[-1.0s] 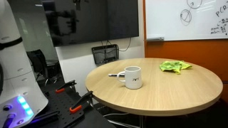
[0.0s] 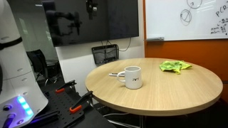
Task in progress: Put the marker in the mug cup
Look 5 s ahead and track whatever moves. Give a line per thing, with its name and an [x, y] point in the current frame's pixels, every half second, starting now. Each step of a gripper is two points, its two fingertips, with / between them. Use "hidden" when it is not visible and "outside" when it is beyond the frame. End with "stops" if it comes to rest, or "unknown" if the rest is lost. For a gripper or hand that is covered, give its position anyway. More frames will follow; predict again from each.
white marker with black cap: [119, 75] [119, 75] [119, 75] [119, 75] [119, 75] [119, 75] [120, 75] [120, 75] [121, 73] [122, 66] [125, 60]
gripper: [96, 16]/[92, 19] [111, 41]/[111, 40] [114, 56]/[117, 53] [112, 63]/[117, 60] [113, 63]/[117, 60] [119, 69]/[122, 65] [121, 73]/[123, 69] [124, 76]/[125, 74] [126, 75]/[127, 74] [124, 66]/[126, 65] [127, 58]/[130, 57]

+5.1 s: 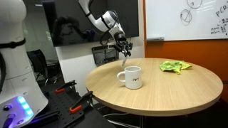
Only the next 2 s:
white marker with black cap: [126, 58] [127, 53] [130, 50] [128, 58] [132, 72]
gripper: [127, 56]/[130, 56] [126, 47]/[130, 47] [128, 45]/[132, 44] [125, 50]/[130, 49] [127, 59]/[136, 59]

